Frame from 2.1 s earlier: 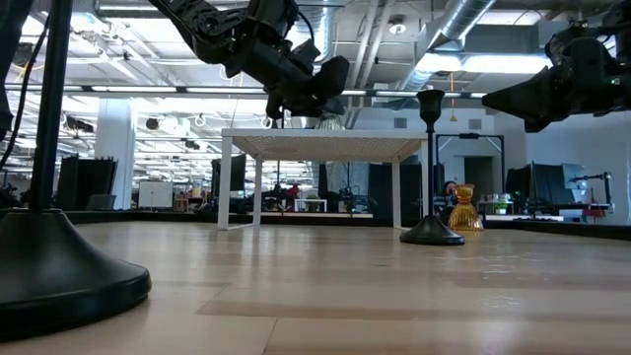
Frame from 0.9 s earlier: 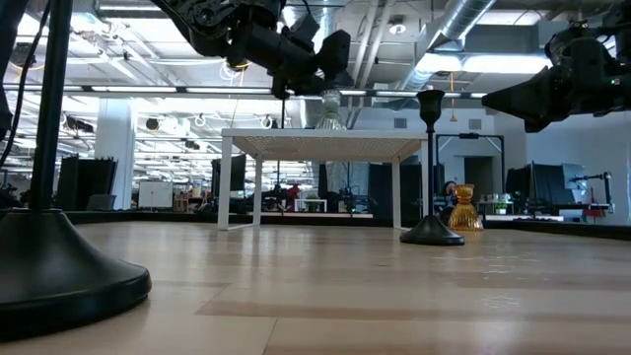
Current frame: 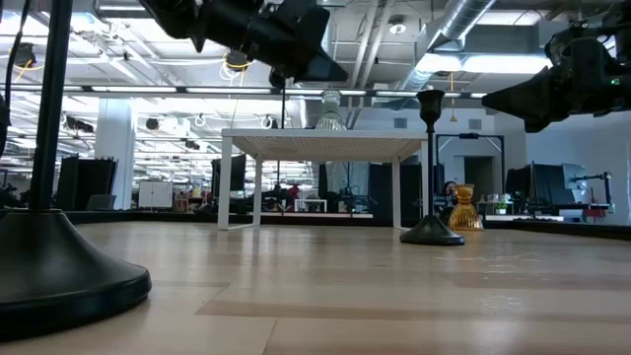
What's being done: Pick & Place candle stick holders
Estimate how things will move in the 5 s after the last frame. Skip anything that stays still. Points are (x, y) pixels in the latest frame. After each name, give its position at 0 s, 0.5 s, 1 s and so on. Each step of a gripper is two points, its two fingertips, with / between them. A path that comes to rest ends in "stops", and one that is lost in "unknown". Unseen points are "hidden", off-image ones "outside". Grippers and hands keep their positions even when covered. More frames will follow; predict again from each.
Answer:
robot's left gripper: (346, 75)/(346, 75) (332, 93)/(332, 93) (338, 109)/(338, 109) (336, 106)/(336, 106) (333, 105)/(333, 105) (330, 107)/(330, 107) (326, 115)/(326, 115) (321, 119)/(321, 119) (324, 116)/(324, 116) (326, 117)/(326, 117) (334, 133)/(334, 133)

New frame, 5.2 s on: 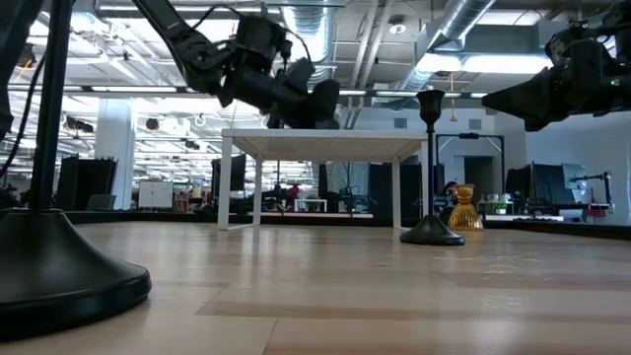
robot's left gripper: (340, 127)/(340, 127) (318, 66)/(318, 66) (255, 63)/(255, 63) (231, 69)/(231, 69) (201, 48)/(201, 48) (188, 74)/(188, 74) (190, 69)/(189, 69) stops
robot's right gripper: (482, 103)/(482, 103) (482, 103)/(482, 103) (482, 103)/(482, 103) (482, 100)/(482, 100) (482, 100)/(482, 100) (489, 102)/(489, 102) (482, 131)/(482, 131) (470, 139)/(470, 139) (444, 153)/(440, 158) (420, 166)/(417, 174) (417, 171)/(417, 171)

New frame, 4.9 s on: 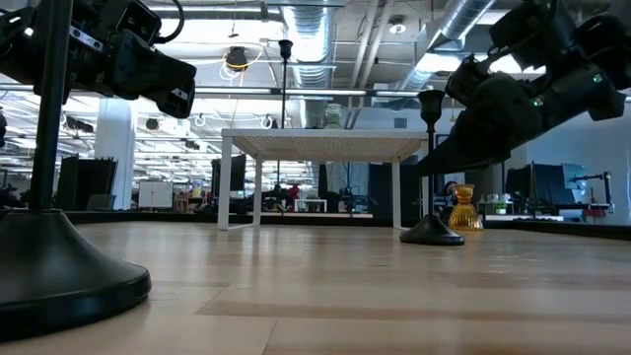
short black candlestick holder: (431, 168) (422, 119) (403, 49) (383, 74) (375, 102) (379, 103) stops
robot's right gripper: (415, 172)/(415, 173) (413, 126)/(413, 126) (392, 49)/(392, 49) (373, 73)/(373, 73) (369, 106)/(369, 106) (371, 103)/(371, 103) (371, 107)/(371, 107) stops

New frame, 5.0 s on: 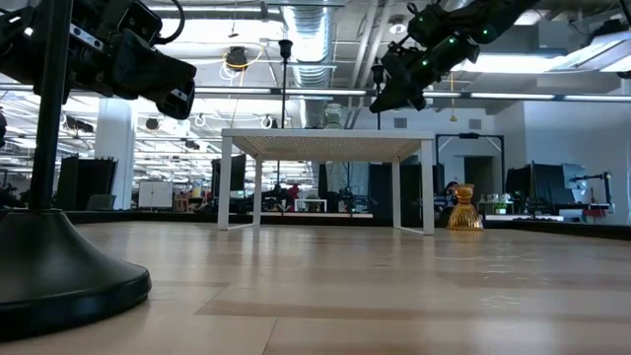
robot's right gripper: (371, 109)/(371, 109) (369, 108)/(371, 109) (369, 108)/(371, 110) (369, 110)/(372, 113) (369, 110)/(376, 116) (385, 118)/(391, 125) (404, 124)/(406, 131) (418, 113)/(417, 117) (434, 91)/(432, 95) (443, 92)/(440, 97) (440, 122)/(437, 127)

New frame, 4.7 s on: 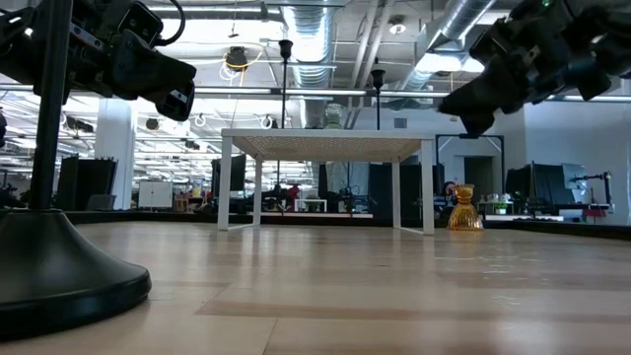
medium black candlestick holder: (47, 168) (47, 168) (47, 168) (47, 168) (47, 168) (47, 168) (47, 168) (47, 168) (47, 168) (32, 158) (15, 140)
robot's left gripper: (190, 69)/(189, 68) (190, 69)/(189, 68) (189, 68)/(189, 68) (128, 42)/(128, 41) (65, 24)/(64, 24) outside outside (95, 0)/outside outside outside outside
robot's right gripper: (442, 103)/(439, 108) (440, 135)/(436, 140) (419, 108)/(415, 114) (413, 82)/(409, 89) (411, 61)/(408, 68) (409, 54)/(407, 62) (409, 54)/(407, 62) (410, 56)/(407, 64) stops

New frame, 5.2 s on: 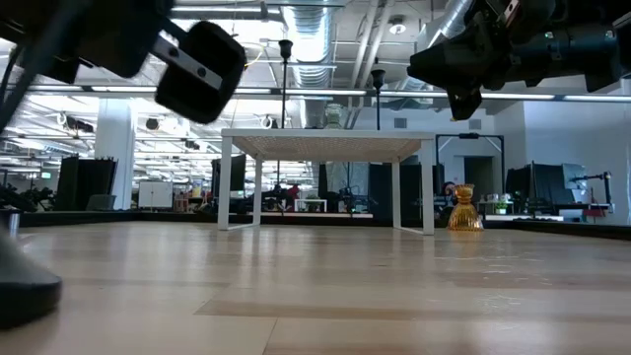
medium black candlestick holder: (8, 133) (197, 123) (270, 81) (307, 51) (327, 38) (336, 75) (334, 82) stops
robot's left gripper: outside (243, 23)/(240, 20) (288, 45)/(288, 43) (326, 25)/(325, 25) (334, 18)/(334, 18) (346, 66)/(346, 65) (342, 79)/(342, 78) stops
robot's right gripper: (410, 64)/(408, 71) (410, 78)/(408, 83) (415, 128)/(414, 131) (434, 120)/(433, 124) (480, 148)/(482, 151) (485, 144)/(487, 145) stops

